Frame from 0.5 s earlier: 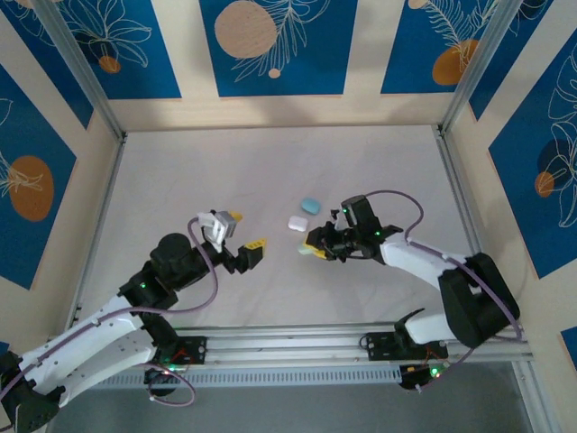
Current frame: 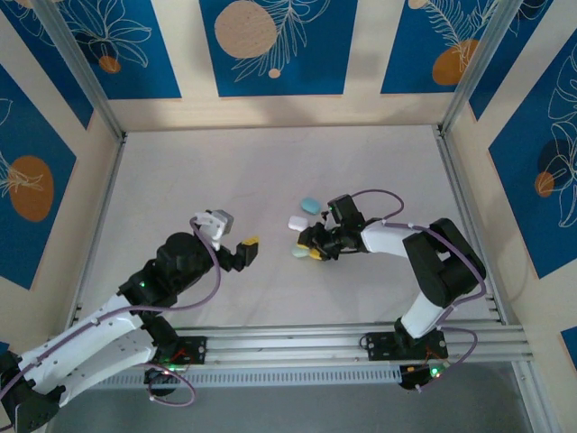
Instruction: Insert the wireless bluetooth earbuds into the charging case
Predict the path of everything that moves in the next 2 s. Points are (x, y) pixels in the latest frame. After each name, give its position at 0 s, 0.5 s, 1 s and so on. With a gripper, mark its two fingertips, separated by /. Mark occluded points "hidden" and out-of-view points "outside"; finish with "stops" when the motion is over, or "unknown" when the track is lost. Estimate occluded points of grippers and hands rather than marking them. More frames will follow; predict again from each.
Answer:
robot's left gripper: (227, 219)/(256, 237) (182, 212)/(218, 219) (161, 228)/(194, 228) (166, 211)/(198, 211) (165, 207)/(197, 206)
robot's right gripper: (299, 244)/(307, 251) (341, 221)/(359, 228) (362, 221)/(385, 219) (359, 204)/(384, 200) (363, 203)/(391, 202)

